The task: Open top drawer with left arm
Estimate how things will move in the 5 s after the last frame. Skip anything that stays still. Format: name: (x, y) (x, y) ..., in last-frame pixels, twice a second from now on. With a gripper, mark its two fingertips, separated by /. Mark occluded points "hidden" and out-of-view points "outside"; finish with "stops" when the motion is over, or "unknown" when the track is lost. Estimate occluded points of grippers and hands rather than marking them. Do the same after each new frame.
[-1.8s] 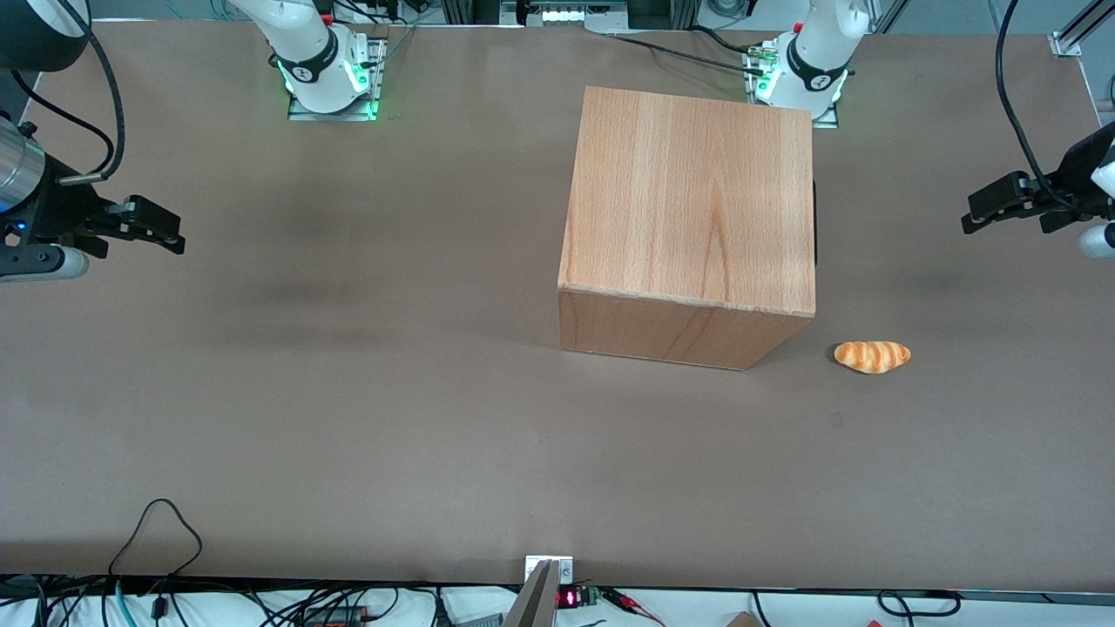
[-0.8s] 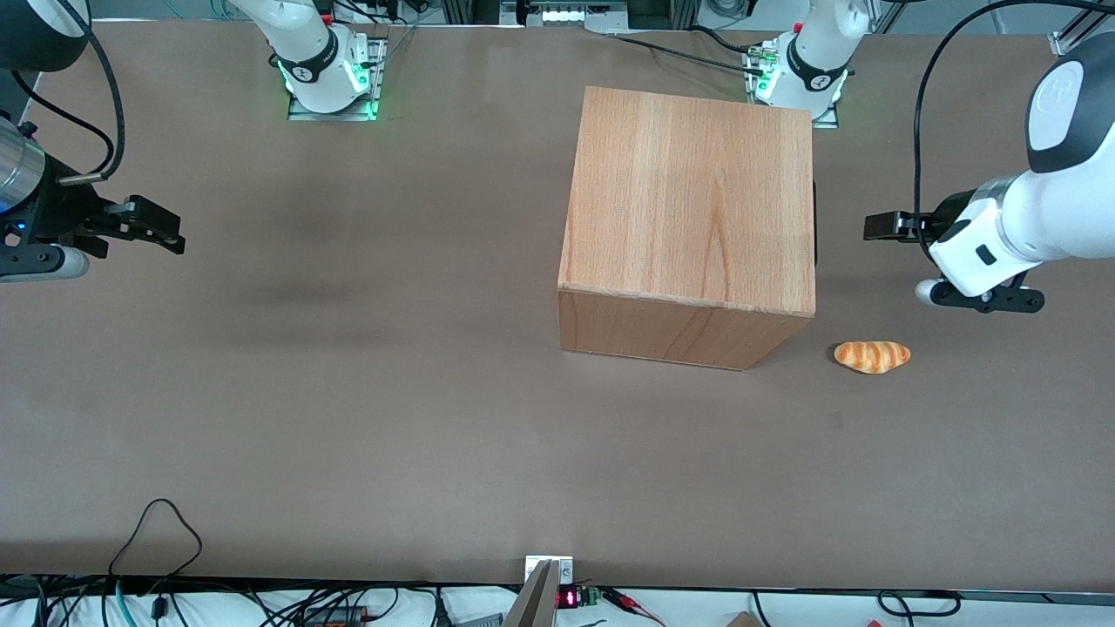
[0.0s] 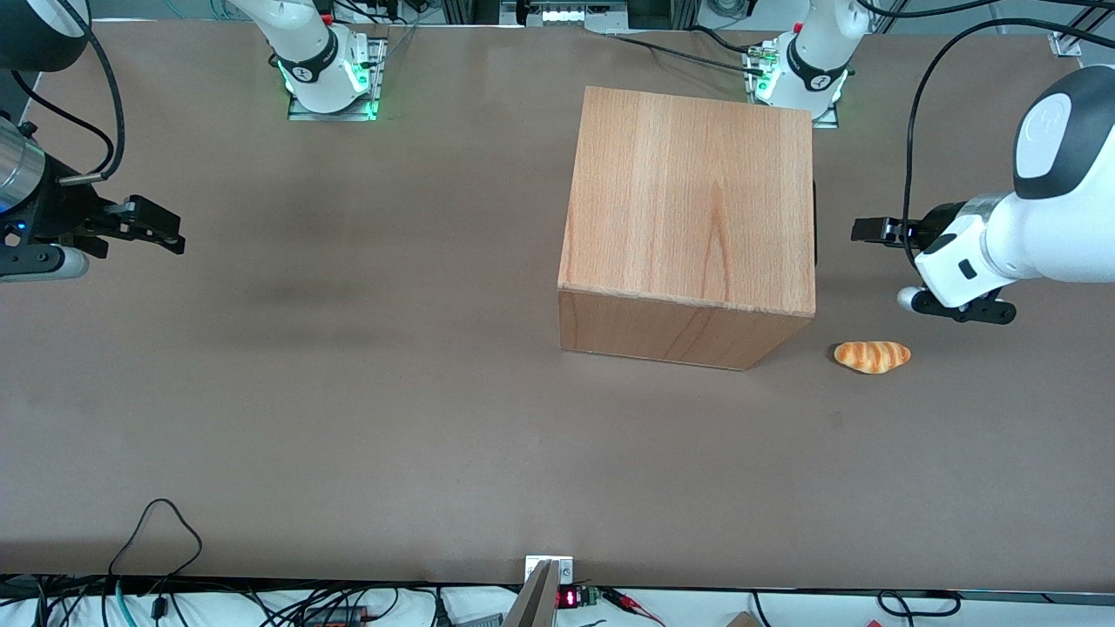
wooden top drawer with black handle: (716, 232) (716, 232) (716, 232) (716, 232) (716, 232) (716, 232) (718, 232) (734, 233) (753, 234) (784, 237) (808, 239)
gripper: (855, 234)/(913, 242) (851, 229)/(900, 243) (826, 227)/(868, 244) (822, 227)/(863, 245) (812, 227)/(851, 245) (807, 236)/(846, 254) (804, 241)/(842, 259) (816, 247)/(855, 264) (841, 251)/(883, 266) (872, 254)/(914, 267) (898, 258)/(941, 268)

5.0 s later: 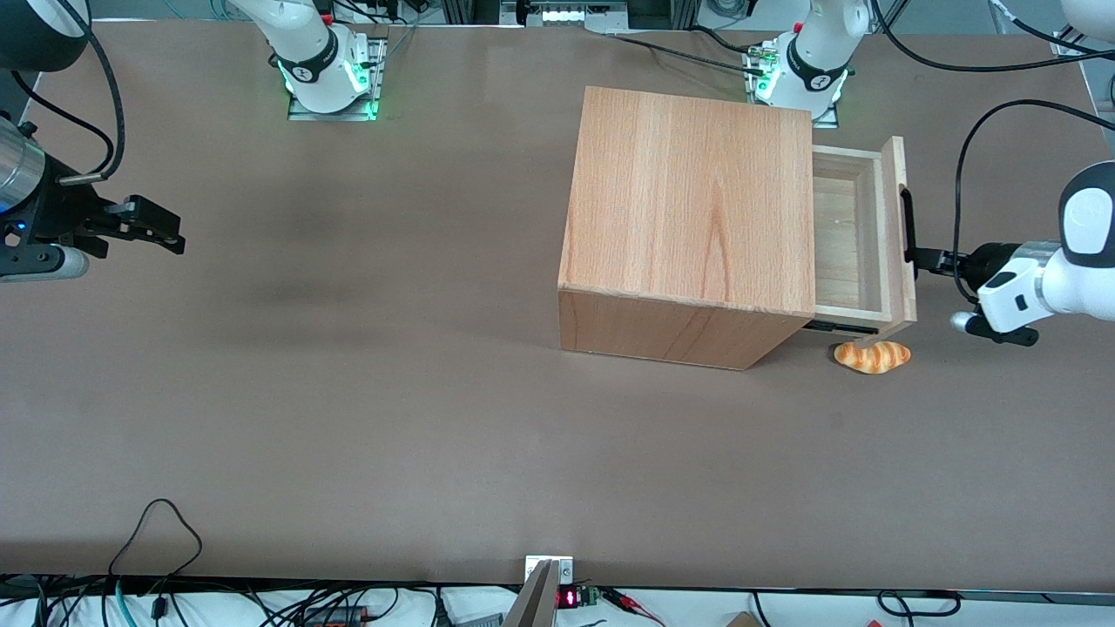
wooden top drawer with black handle: (808, 239) (830, 240) (836, 240) (839, 240) (841, 240) (850, 241) stops
gripper: (898, 258)/(941, 268) (919, 259)/(962, 267) (924, 261)/(967, 270) (928, 263)/(971, 272) (929, 263)/(971, 273) (937, 263)/(979, 272) (950, 266)/(992, 275) (950, 266)/(993, 275) (960, 270)/(1002, 280) (995, 268)/(1041, 281) (983, 259)/(1041, 276)

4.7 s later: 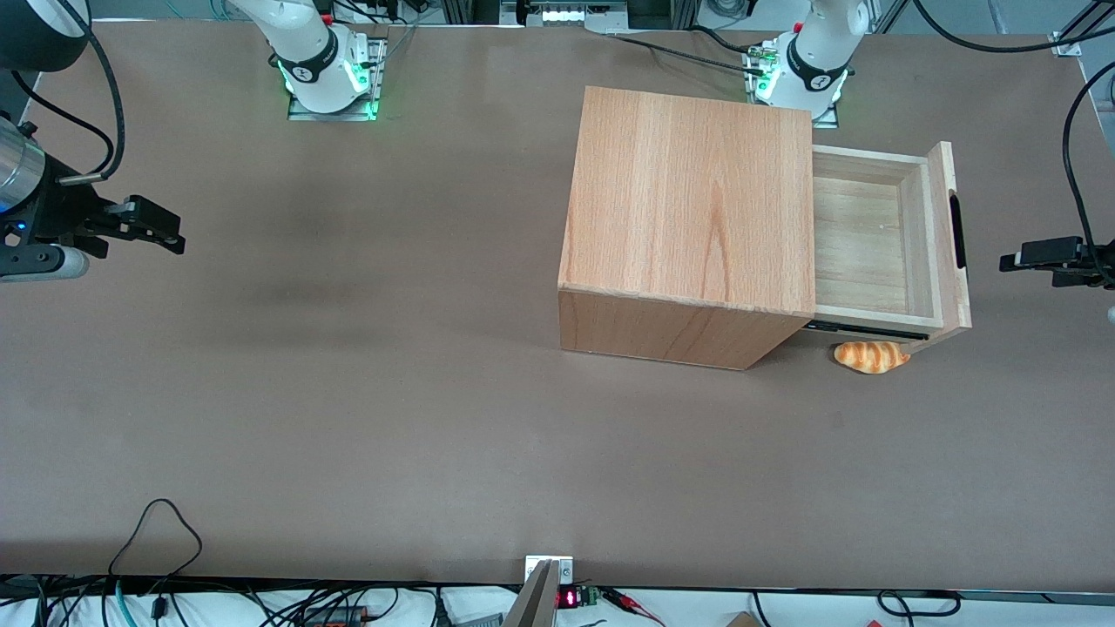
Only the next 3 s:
gripper: (1003, 265)/(1052, 280) (960, 243)/(1027, 258) (952, 225)/(1022, 238) (966, 232)/(1031, 231) (966, 209)/(1040, 208) (974, 208)/(1045, 205) (975, 215)/(1048, 214)

